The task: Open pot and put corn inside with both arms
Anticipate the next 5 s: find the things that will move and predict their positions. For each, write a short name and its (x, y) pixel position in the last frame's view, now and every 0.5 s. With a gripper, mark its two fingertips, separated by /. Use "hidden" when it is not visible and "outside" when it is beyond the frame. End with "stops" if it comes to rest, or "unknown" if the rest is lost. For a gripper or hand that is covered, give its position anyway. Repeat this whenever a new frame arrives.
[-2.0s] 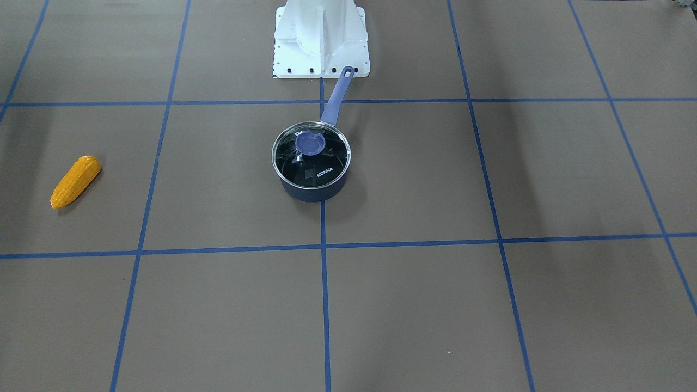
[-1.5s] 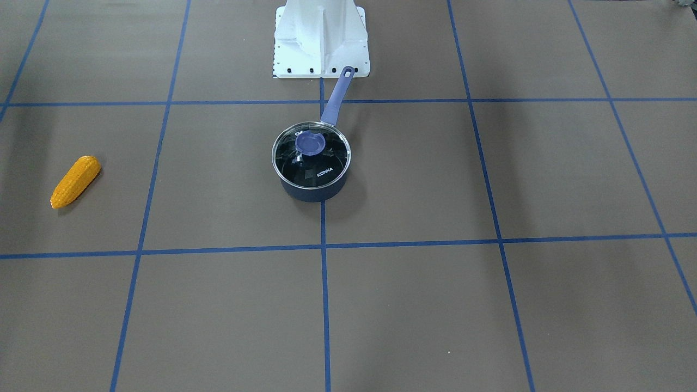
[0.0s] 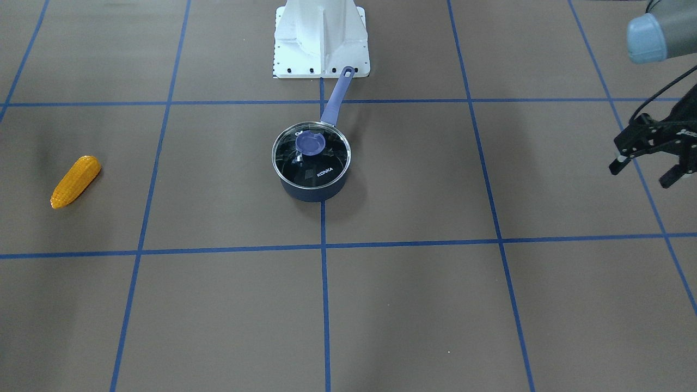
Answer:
glass lid with blue knob: (311, 154) (311, 154) (311, 154) (311, 154) (311, 154) (311, 154) (316, 154) (383, 161) (448, 166) (508, 162) (566, 159)
robot's left gripper: (669, 185)/(620, 172) (533, 185)/(487, 180) (409, 159)/(365, 159) (339, 153)/(296, 156) (331, 151)/(290, 153) (328, 149)/(289, 150) (325, 149)/(297, 149) (368, 140)/(338, 138) (470, 165)/(439, 159) (557, 168)/(528, 159) (584, 160)/(558, 149)
robot's right gripper: outside (3, 200)/outside (24, 199)/outside (28, 199)/outside (29, 199)/outside (29, 200)/outside (31, 201)/outside (32, 201)/outside (40, 202)/outside stops

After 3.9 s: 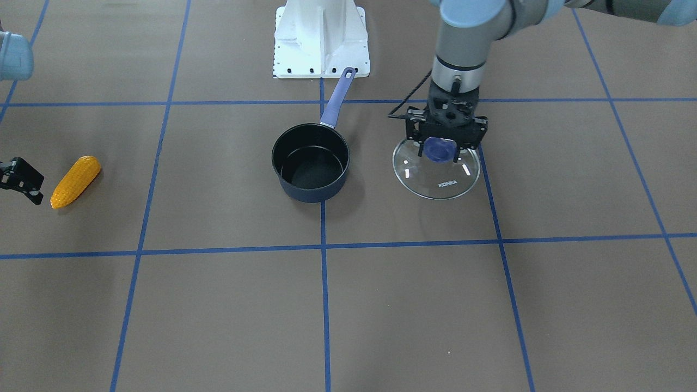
glass lid with blue knob: (437, 167) (497, 163) (557, 160) (567, 164) (567, 168) stops
robot's left gripper: (452, 161)/(421, 156) (545, 169)/(515, 161) (583, 160)/(555, 150) (585, 165)/(560, 154) (584, 169)/(560, 159) (586, 180)/(556, 166) (616, 181)/(579, 166) outside/(684, 157) outside outside outside
robot's right gripper: (38, 202)/outside (43, 201)/outside (45, 202)/outside (45, 202)/outside (45, 202)/outside (44, 203)/outside (43, 202)/outside (42, 198)/outside (47, 186)/(1, 186) (86, 189)/(46, 182) (102, 186)/(67, 180)

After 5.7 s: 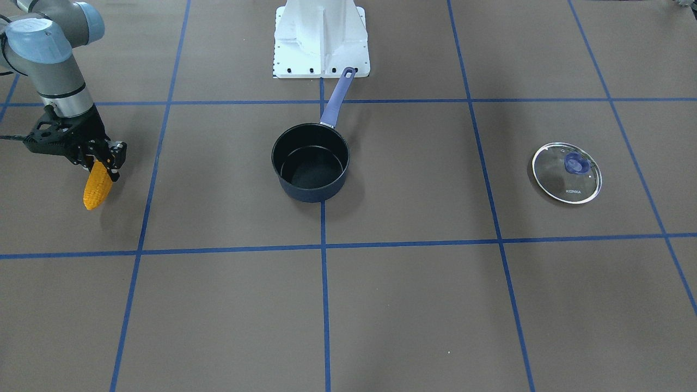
yellow corn cob: (99, 182) (167, 181) (230, 179) (260, 175) (291, 170) (308, 168) stops
robot's right gripper: (116, 182)/(100, 181) (191, 186)/(174, 186) (280, 166)/(263, 166) (315, 160)/(292, 160) (315, 166)/(275, 166) (211, 218)/(161, 219) (20, 246)/outside outside outside stops

